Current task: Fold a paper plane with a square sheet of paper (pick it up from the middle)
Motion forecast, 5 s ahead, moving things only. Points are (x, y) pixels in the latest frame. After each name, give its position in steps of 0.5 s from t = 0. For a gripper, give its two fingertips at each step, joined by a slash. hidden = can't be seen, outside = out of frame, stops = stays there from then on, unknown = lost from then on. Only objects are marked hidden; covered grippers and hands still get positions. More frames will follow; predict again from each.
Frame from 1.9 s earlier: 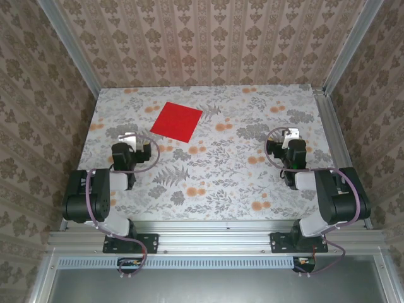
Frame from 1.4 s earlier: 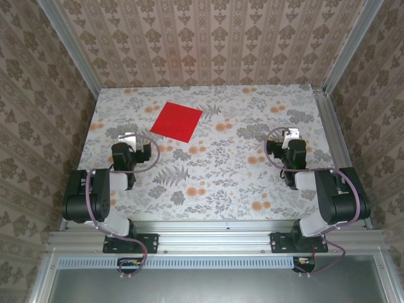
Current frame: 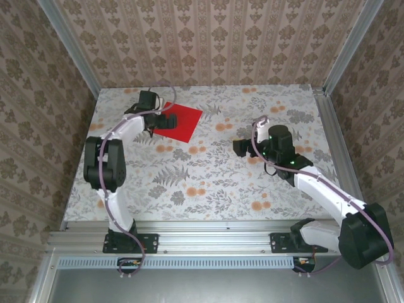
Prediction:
red square paper sheet: (177, 122) (177, 122) (177, 124) (186, 138) (202, 155) (204, 156) stops
robot's left gripper: (153, 123)/(172, 123) (160, 125)/(178, 125) (164, 131)/(183, 130) (173, 147)/(192, 144) (194, 166)/(214, 162) (203, 172)/(224, 166) (174, 159)/(196, 158) (161, 159)/(181, 159) (159, 163)/(177, 161) stops
robot's right gripper: (235, 141)/(255, 134) (223, 143)/(243, 136) (223, 144)/(243, 137) (225, 146)/(245, 140) (232, 154)/(253, 148) (239, 171)/(258, 165) (226, 174)/(247, 171) (204, 164)/(226, 162) (194, 159)/(216, 158) stops

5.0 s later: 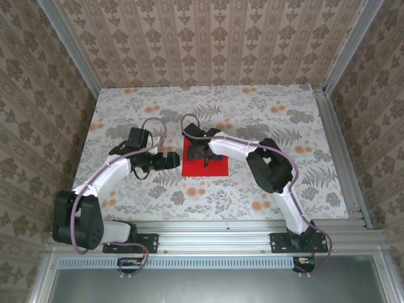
red square paper sheet: (205, 157) (205, 156) (204, 155) (206, 155) (206, 155) (205, 155) (205, 155) (199, 151) (199, 155) (204, 163) (207, 167)
robot's left gripper: (159, 166)/(177, 163) (161, 166)/(179, 163) (161, 166)/(179, 162) (161, 166)/(179, 162) (161, 166)/(179, 162) (162, 166)/(179, 162) (162, 166)/(179, 163) (160, 163)/(178, 160) (158, 152)/(174, 146) (175, 157)/(190, 152) (186, 164)/(200, 159)
robot's right gripper: (195, 156)/(214, 156) (196, 156)/(214, 155) (197, 156)/(211, 155) (197, 154)/(215, 152) (198, 150)/(215, 149) (197, 149)/(212, 149) (199, 150)/(209, 149) (198, 142)/(203, 142) (196, 139)/(199, 140) (208, 156)/(210, 158) (211, 160)/(214, 162)

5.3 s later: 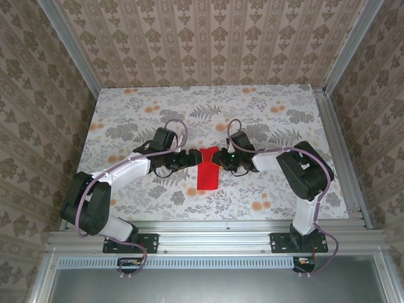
robot's left gripper: (188, 165)/(201, 161) (191, 167)/(202, 163) (196, 171)/(206, 168) (200, 172)/(206, 170) (201, 172)/(206, 171) (201, 172)/(207, 171) (202, 172)/(207, 171) (201, 167)/(207, 165) (193, 172)/(199, 170) (194, 177)/(200, 175) (195, 177)/(201, 175)
robot's right gripper: (211, 161)/(215, 164) (212, 160)/(216, 163) (212, 160)/(216, 163) (212, 160)/(216, 163) (215, 159)/(221, 163) (214, 165)/(222, 168) (214, 171)/(221, 173) stops

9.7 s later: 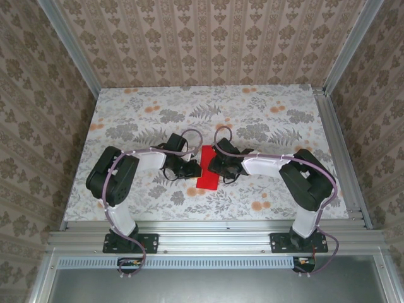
robot's right gripper: (212, 168)/(220, 172) (214, 174)/(218, 176) (210, 179)/(213, 180) (212, 181)/(215, 182) (209, 186)/(211, 187) (216, 191)/(217, 191) (210, 170)/(211, 170) (215, 171)/(216, 172) (221, 167)/(222, 168) (212, 164)/(213, 164) (218, 163)/(219, 163)

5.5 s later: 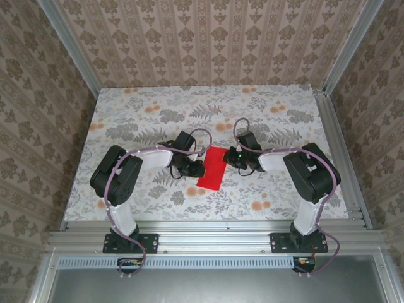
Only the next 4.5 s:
robot's right gripper: (224, 159)/(225, 159) (218, 159)/(219, 159) (218, 158)/(219, 158) (221, 155)/(222, 156) (228, 150)/(228, 151) (228, 151)/(229, 151) (213, 171)/(214, 172) (215, 177)/(216, 178) (220, 184)/(221, 184) (209, 181)/(210, 181)

